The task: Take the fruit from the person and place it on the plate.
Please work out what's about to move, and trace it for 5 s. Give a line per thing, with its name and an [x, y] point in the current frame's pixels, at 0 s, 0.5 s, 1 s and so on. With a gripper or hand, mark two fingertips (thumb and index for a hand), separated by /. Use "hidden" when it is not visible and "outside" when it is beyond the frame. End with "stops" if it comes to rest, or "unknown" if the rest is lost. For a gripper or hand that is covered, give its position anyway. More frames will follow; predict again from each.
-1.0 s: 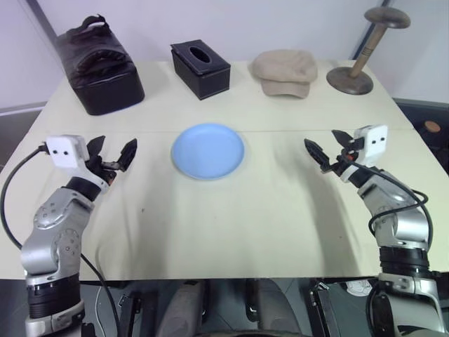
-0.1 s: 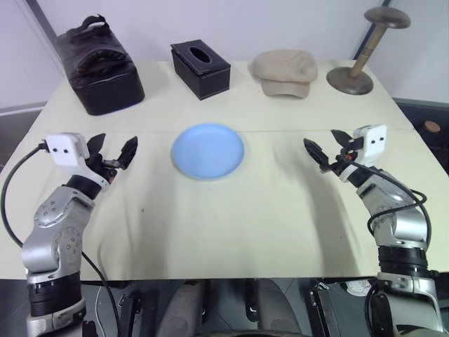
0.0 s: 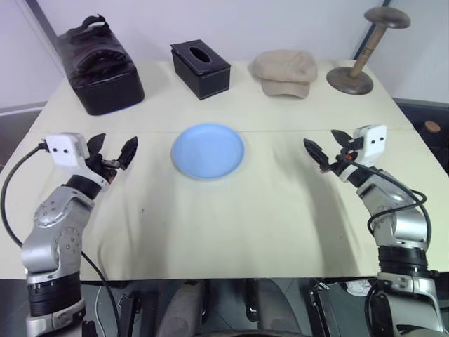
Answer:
yellow banana: hidden hidden hidden [299, 58] [280, 98] [276, 98] [261, 105] [235, 117] [209, 129] [201, 143] [196, 159]
left gripper: [106, 133]/[137, 136] [104, 133]/[135, 136] [102, 132]/[133, 136] [102, 132]/[134, 136] [128, 122]/[154, 138] [168, 116]/[183, 141] [173, 117]/[187, 143] [165, 121]/[182, 146] [157, 125]/[176, 149] [138, 124]/[162, 143] [111, 118]/[142, 131]
right gripper: [304, 138]/[331, 130] [304, 139]/[331, 131] [304, 140]/[330, 131] [304, 140]/[330, 131] [304, 140]/[330, 131] [282, 127]/[304, 115] [253, 131]/[270, 118] [230, 142]/[242, 127] [207, 154]/[215, 136] [226, 143]/[239, 123] [264, 116]/[287, 98]
person's hand: outside outside outside [339, 33]/[333, 25] [312, 72]/[304, 64] [308, 70]/[300, 62] outside outside outside outside outside

